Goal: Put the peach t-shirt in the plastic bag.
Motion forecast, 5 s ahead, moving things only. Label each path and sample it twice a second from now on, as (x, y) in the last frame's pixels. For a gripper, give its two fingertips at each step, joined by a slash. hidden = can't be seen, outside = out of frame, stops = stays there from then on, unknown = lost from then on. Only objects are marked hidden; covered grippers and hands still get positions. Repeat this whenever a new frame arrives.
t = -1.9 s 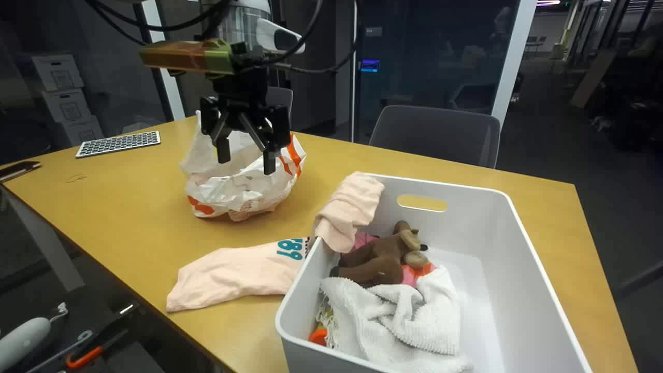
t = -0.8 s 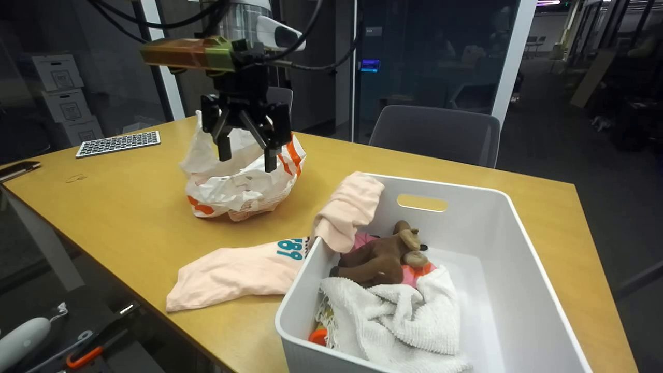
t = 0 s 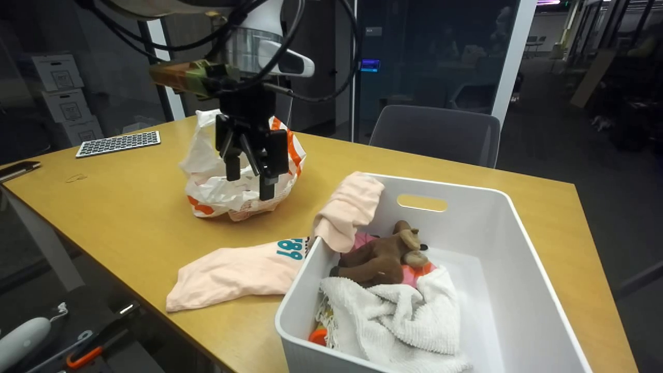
peach t-shirt: (285, 251) (285, 251) (285, 251) (286, 252) (286, 252) (286, 252) (286, 252) (286, 252) (285, 251) (287, 248) (297, 235)
gripper: (268, 199)/(237, 182) (281, 206)/(252, 187) (309, 211)/(284, 194) (380, 211)/(356, 200) (379, 220)/(362, 208) (353, 233)/(352, 214) (341, 242)/(347, 219) (335, 250)/(341, 223) (338, 249)/(341, 235) (343, 241)/(343, 240) (382, 183)/(382, 183)

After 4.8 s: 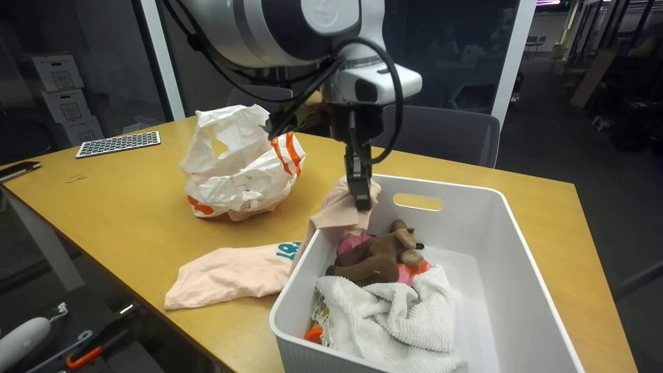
peach t-shirt: (289, 245) (308, 221) (327, 198) (309, 213) (307, 226) (311, 231) (315, 235) stops
gripper: (365, 210)/(365, 209) (392, 142)/(392, 141) (346, 87)/(346, 86) (256, 133)/(255, 132) (222, 189)/(221, 188) (231, 170)/(230, 170) (249, 211)/(248, 211) (278, 239)/(271, 238) (281, 241)/(265, 237) (287, 235)/(256, 224) (276, 246)/(247, 232)

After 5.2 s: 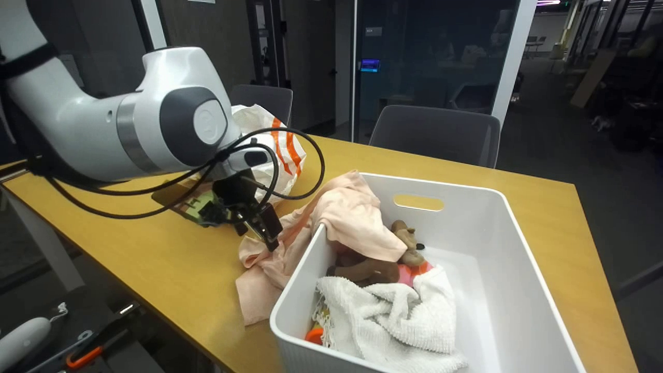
peach t-shirt: (315, 239) (317, 238) (323, 236) (328, 234) (332, 232) (348, 228) (367, 218) (375, 203) (386, 164) (377, 106) (288, 79)
white plastic bin: (422, 285) (422, 285) (422, 285) (422, 285) (422, 285) (437, 286) (461, 288) (472, 288) stops
brown plush animal: (380, 257) (380, 257) (380, 257) (380, 257) (380, 257) (392, 259) (410, 261) (418, 262) stops
white towel: (393, 323) (393, 323) (393, 323) (393, 323) (393, 323) (405, 325) (425, 326) (434, 326) stops
gripper: (272, 247)/(244, 234) (282, 238)/(254, 229) (283, 266)/(257, 259) (304, 269)/(284, 263) (310, 268)/(304, 266) (324, 254)/(324, 253) (341, 230)/(340, 229) (346, 191)/(345, 190) (359, 121)/(358, 120) (379, 39)/(378, 39) (266, 19)/(265, 19)

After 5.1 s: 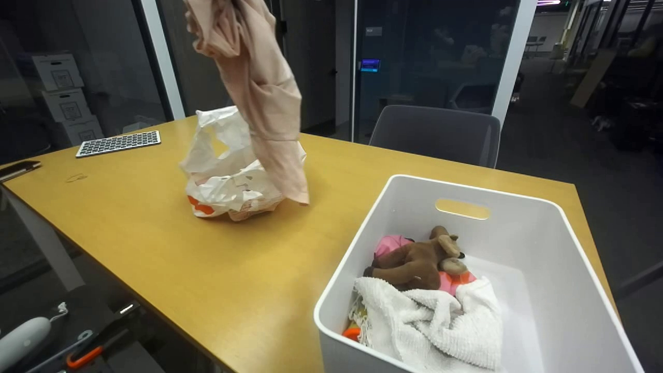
peach t-shirt: (257, 77) (158, 73) (168, 90) (186, 110) (202, 129) (204, 149) (206, 167) (215, 174) (235, 174) (240, 178) (247, 177)
white and orange plastic bag: (242, 165) (242, 165) (243, 165) (243, 165) (244, 165) (245, 165) (246, 165) (247, 165) (256, 164) (260, 168) (265, 169)
gripper: (232, 12)/(230, 12) (118, 3)/(116, 3) (79, 15)/(77, 15) (132, 53)/(131, 53) (186, 82)/(185, 83) (204, 118)/(203, 119) (186, 145)/(185, 146) (204, 157)/(203, 157) (234, 158)/(234, 158) (252, 176)/(239, 180) (270, 164)/(242, 174)

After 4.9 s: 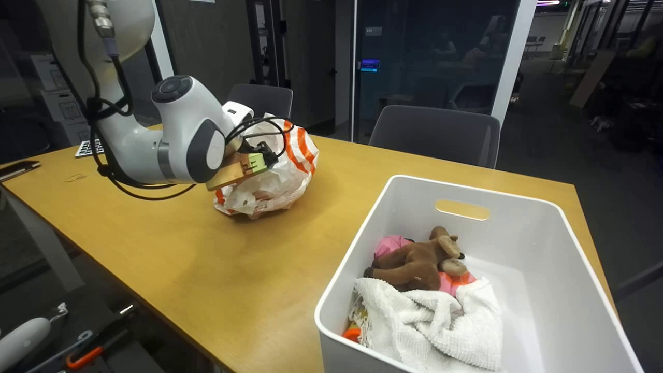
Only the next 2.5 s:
gripper: (267, 167)/(241, 176) (272, 156)/(241, 165) (256, 158)/(221, 162) (258, 155)/(223, 159) (256, 159)/(221, 164) (265, 152)/(229, 158)

